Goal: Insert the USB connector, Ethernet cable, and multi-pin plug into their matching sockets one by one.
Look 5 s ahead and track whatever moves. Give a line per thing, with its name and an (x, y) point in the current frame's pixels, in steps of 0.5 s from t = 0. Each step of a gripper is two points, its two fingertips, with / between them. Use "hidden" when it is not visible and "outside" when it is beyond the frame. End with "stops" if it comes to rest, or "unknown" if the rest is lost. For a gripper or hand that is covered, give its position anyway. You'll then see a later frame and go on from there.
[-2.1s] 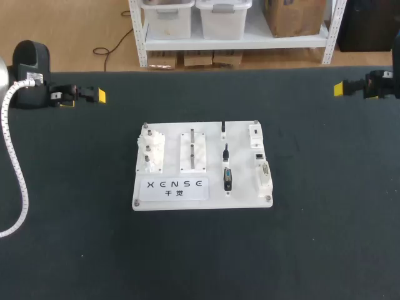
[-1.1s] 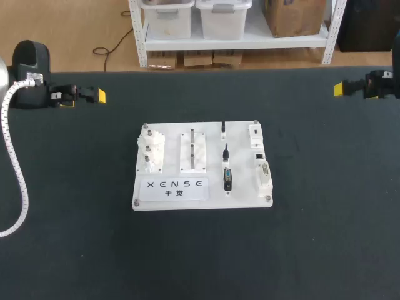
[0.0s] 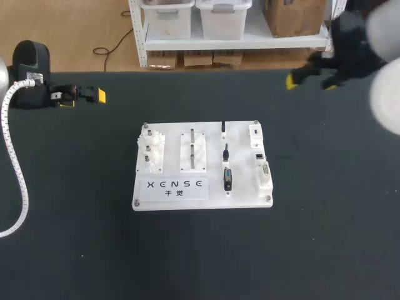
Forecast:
robot's right gripper: (294, 85)/(325, 87) (250, 99)/(285, 94) (225, 114)/(260, 106) (214, 116)/(249, 109) (213, 115)/(248, 109) (214, 116)/(248, 109) (209, 127)/(243, 119) (208, 128)/(241, 123) (215, 130)/(233, 127) (218, 130)/(228, 128) (222, 128)/(226, 127)

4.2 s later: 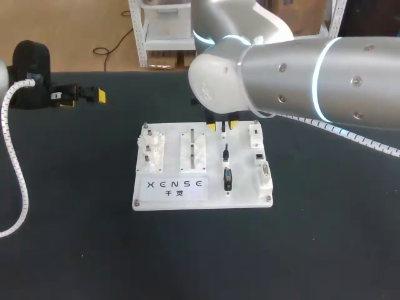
small black USB connector: (223, 127) (223, 126) (223, 125) (227, 120) (239, 116) (255, 123) (261, 126) (260, 127) stops
robot's right gripper: (216, 130)/(231, 128) (220, 129)/(227, 128) (223, 127)/(226, 126) (224, 121)/(228, 120) (236, 115)/(239, 115) (259, 124)/(262, 124) (260, 127)/(263, 127) (257, 127)/(260, 127) (256, 127)/(259, 127) (257, 129)/(260, 128) (259, 130)/(262, 129)

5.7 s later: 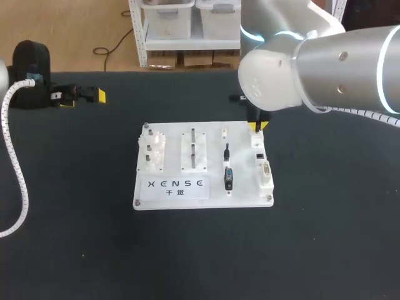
robot's right gripper: (257, 129)/(261, 128) (242, 116)/(266, 113) (218, 125)/(255, 122) (211, 143)/(248, 140) (212, 153)/(250, 149) (215, 154)/(252, 151) (216, 159)/(253, 157) (215, 159)/(253, 158) (215, 157)/(251, 157) (225, 156)/(241, 156) (225, 157)/(239, 156)

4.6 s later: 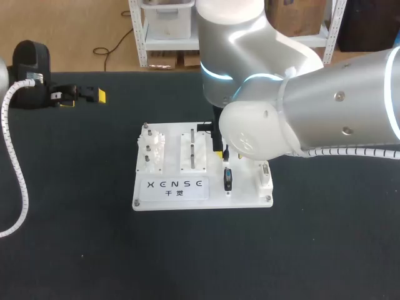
black Ethernet plug: (226, 153) (226, 153) (226, 153) (227, 150) (228, 147) (229, 144) (251, 145) (262, 148) stops
robot's right gripper: (225, 156)/(240, 156) (225, 157)/(239, 156) (224, 157)/(235, 157) (225, 158)/(231, 157) (225, 156)/(231, 156) (227, 148)/(233, 147) (249, 148)/(255, 148) (262, 151)/(268, 152) stops

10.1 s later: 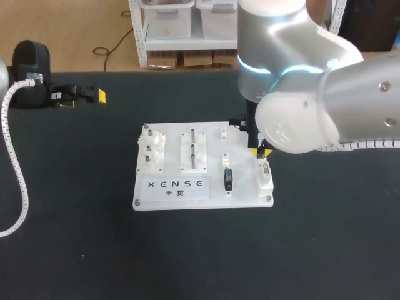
robot's right gripper: (260, 154)/(266, 155) (260, 154)/(266, 155) (260, 154)/(266, 155) (253, 149)/(272, 150) (228, 147)/(268, 148) (213, 168)/(252, 167) (210, 179)/(249, 178) (221, 181)/(236, 180) (225, 182)/(236, 182) stops

